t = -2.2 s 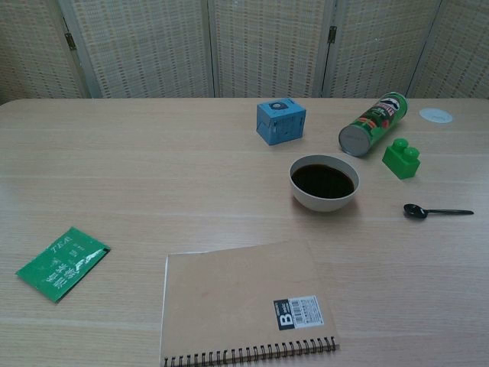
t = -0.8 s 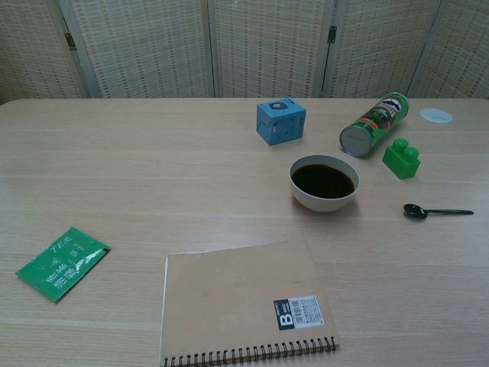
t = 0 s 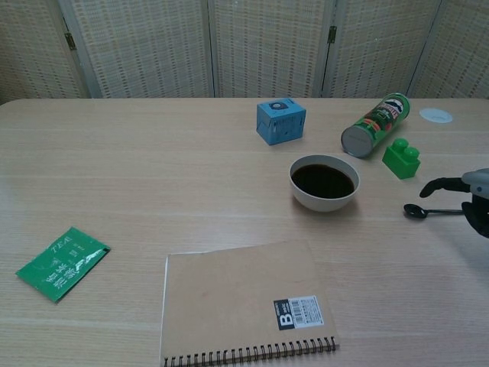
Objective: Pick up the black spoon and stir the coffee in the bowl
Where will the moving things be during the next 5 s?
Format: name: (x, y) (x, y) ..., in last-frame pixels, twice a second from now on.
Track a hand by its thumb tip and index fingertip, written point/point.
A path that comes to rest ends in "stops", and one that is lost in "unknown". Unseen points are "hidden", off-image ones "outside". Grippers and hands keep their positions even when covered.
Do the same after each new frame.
black plastic spoon: (434, 212) (434, 212) (420, 212) (410, 222) (423, 248) stops
five-fingered robot hand: (464, 205)/(422, 196) (447, 215)/(408, 209) (437, 223)/(400, 215) (452, 229)/(410, 223) (470, 215)/(425, 211) (467, 203)/(422, 203) (453, 219)/(419, 207) (436, 252)/(416, 207) (440, 268)/(413, 225) (442, 275)/(413, 248) (429, 269)/(414, 254)

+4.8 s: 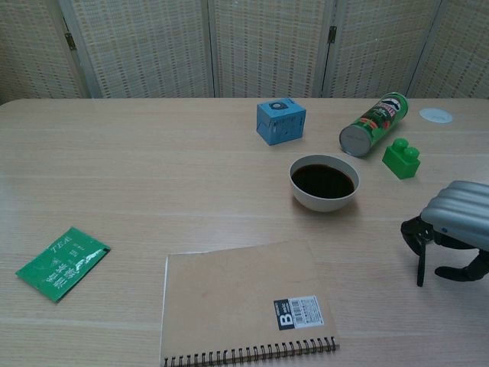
black plastic spoon: (423, 248) (418, 244) (410, 238) (410, 238) (410, 238) (406, 235) (407, 228) (398, 194) (370, 150) (313, 159) (303, 166)
five-fingered robot hand: (436, 271)/(420, 255) (419, 265)/(403, 253) (406, 255)/(391, 242) (413, 254)/(397, 243) (407, 258)/(391, 247) (399, 255)/(393, 252) (396, 248)/(394, 243) (381, 208)/(382, 202) (347, 152)/(348, 146) (298, 154)/(300, 149) (283, 162)/(287, 158)

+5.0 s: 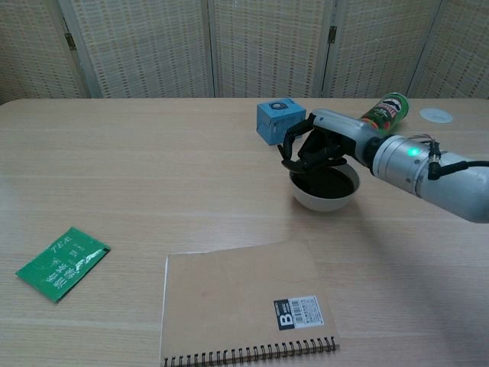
black plastic spoon: (303, 166) (329, 174) (312, 167) (315, 173) (327, 168) (318, 173) (324, 176) (326, 172) (333, 175) (320, 173) (322, 180)
five-fingered robot hand: (283, 162)/(287, 158) (315, 169)/(317, 164) (296, 161)/(299, 157) (299, 169)/(302, 164) (313, 162)/(316, 157) (303, 168)/(305, 163) (309, 172)/(312, 167) (311, 165)/(314, 160) (316, 169)/(319, 164) (302, 167)/(305, 163) (304, 177)/(306, 165)

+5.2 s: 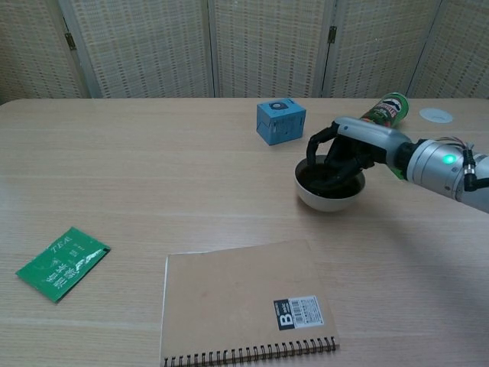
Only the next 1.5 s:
five-fingered robot hand: (310, 184)/(311, 167) (347, 170)/(323, 110) (429, 135)/(399, 80) outside

